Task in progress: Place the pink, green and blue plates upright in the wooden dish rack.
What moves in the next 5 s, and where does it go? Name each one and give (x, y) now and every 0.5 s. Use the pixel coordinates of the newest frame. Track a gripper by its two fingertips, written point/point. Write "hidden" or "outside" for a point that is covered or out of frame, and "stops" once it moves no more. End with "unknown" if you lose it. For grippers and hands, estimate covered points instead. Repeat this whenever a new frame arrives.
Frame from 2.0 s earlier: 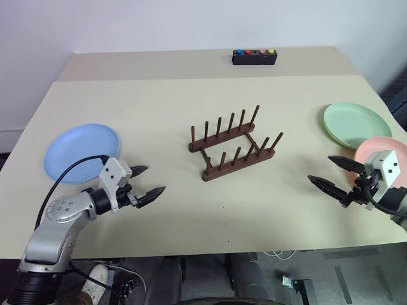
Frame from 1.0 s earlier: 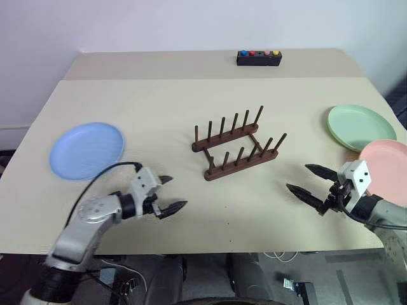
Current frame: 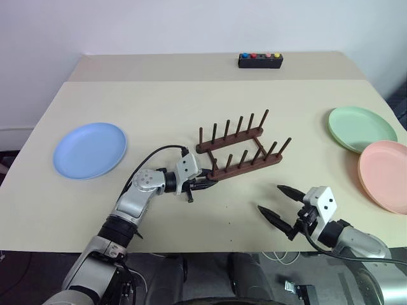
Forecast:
wooden dish rack: (241, 148) (259, 151) (258, 152) (256, 152) (256, 152) (254, 146) (251, 140) stops
pink plate: (392, 175) (392, 175) (392, 175) (392, 175) (392, 175) (392, 175) (392, 175) (392, 175) (392, 175) (392, 175) (394, 165)
left gripper: (214, 172)/(219, 181) (226, 166)/(229, 178) (225, 162)/(226, 182) (208, 171)/(209, 177) (227, 188)/(228, 190) (226, 177)/(227, 179) (223, 166)/(225, 168) (226, 176)/(227, 178) (231, 186)/(232, 187) stops
right gripper: (277, 186)/(257, 205) (281, 191)/(261, 210) (286, 191)/(265, 210) (289, 193)/(284, 198) (296, 179)/(295, 181) (290, 170)/(289, 172) (284, 161)/(282, 163) (337, 165)/(316, 174) (382, 178)/(350, 187) (375, 178)/(353, 184) (369, 169)/(362, 173)

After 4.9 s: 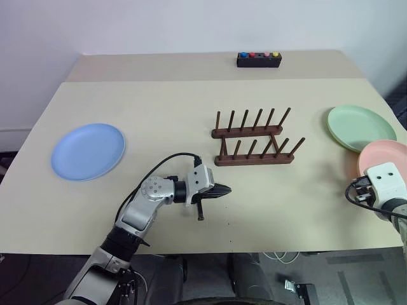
pink plate: (392, 175) (400, 125) (339, 85) (298, 81) (298, 88) (298, 96) (298, 111) (298, 118) stops
green plate: (361, 128) (359, 125) (358, 124) (358, 124) (358, 124) (358, 124) (358, 124) (358, 124) (363, 124) (374, 124) (385, 124)
right gripper: (367, 176)/(359, 180) (376, 142)/(371, 144) (333, 107)/(325, 110) (307, 96)/(296, 99) (310, 98)/(298, 101) (312, 101)/(301, 102) (317, 100)/(301, 104) (341, 105)/(330, 108) (382, 118)/(352, 128) (370, 131)/(353, 138) (358, 144)/(355, 147)

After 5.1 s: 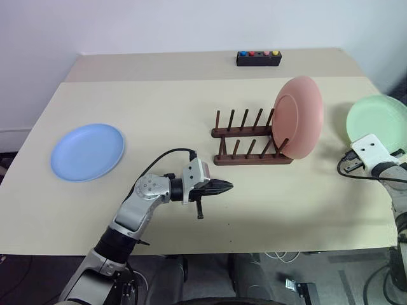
green plate: (383, 128) (387, 63) (304, 39) (267, 78) (263, 92) (266, 114) (265, 118) stops
blue plate: (87, 152) (87, 152) (87, 152) (87, 152) (87, 152) (87, 152) (87, 152) (87, 152) (87, 152) (85, 151) (94, 140)
left gripper: (233, 184)/(233, 186) (231, 185)/(232, 187) (227, 184)/(228, 186) (215, 179)/(216, 181) (213, 179)/(214, 180) (215, 179)/(216, 181) (216, 179)/(216, 181) (206, 162)/(211, 171) (119, 123)/(142, 131) (55, 137)/(74, 144) (61, 140)/(66, 143)
right gripper: (359, 146)/(355, 149) (377, 85)/(372, 88) (313, 60)/(303, 65) (283, 89)/(274, 93) (278, 98)/(269, 101) (282, 103)/(268, 109) (280, 98)/(269, 109) (282, 87)/(261, 118) (240, 107)/(225, 146) (220, 117)/(210, 156) (220, 121)/(210, 159)

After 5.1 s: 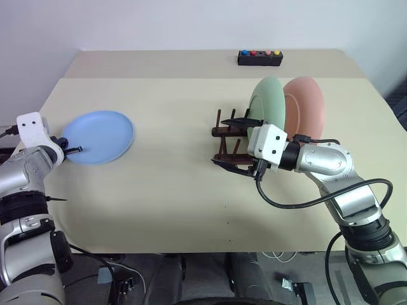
blue plate: (97, 137) (137, 105) (180, 70) (205, 58) (209, 61) (205, 59) (194, 55) (212, 92) (217, 95) (223, 101) (226, 113)
left gripper: (64, 139)/(67, 141) (100, 98)/(103, 100) (137, 55)/(141, 56) (162, 36)/(165, 38) (141, 25)/(155, 25) (91, 19)/(126, 18) (118, 99)/(146, 107) (173, 151)/(191, 171) (177, 150)/(194, 171) (180, 149)/(197, 170) (180, 149)/(197, 170)
right gripper: (220, 122)/(211, 159) (216, 109)/(207, 146) (212, 92)/(203, 129) (208, 96)/(203, 121) (205, 109)/(207, 115) (201, 104)/(201, 110) (196, 89)/(186, 95) (217, 109)/(205, 113) (223, 107)/(212, 109) (230, 104)/(216, 107) (235, 98)/(213, 110)

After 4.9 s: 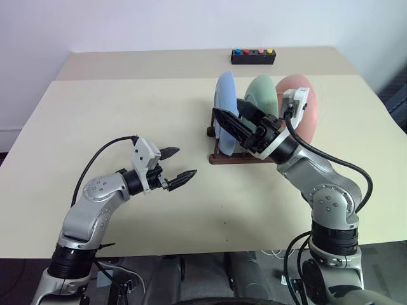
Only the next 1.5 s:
right gripper: (235, 98)/(212, 109) (238, 97)/(216, 114) (298, 97)/(273, 125) (336, 172)/(312, 191)

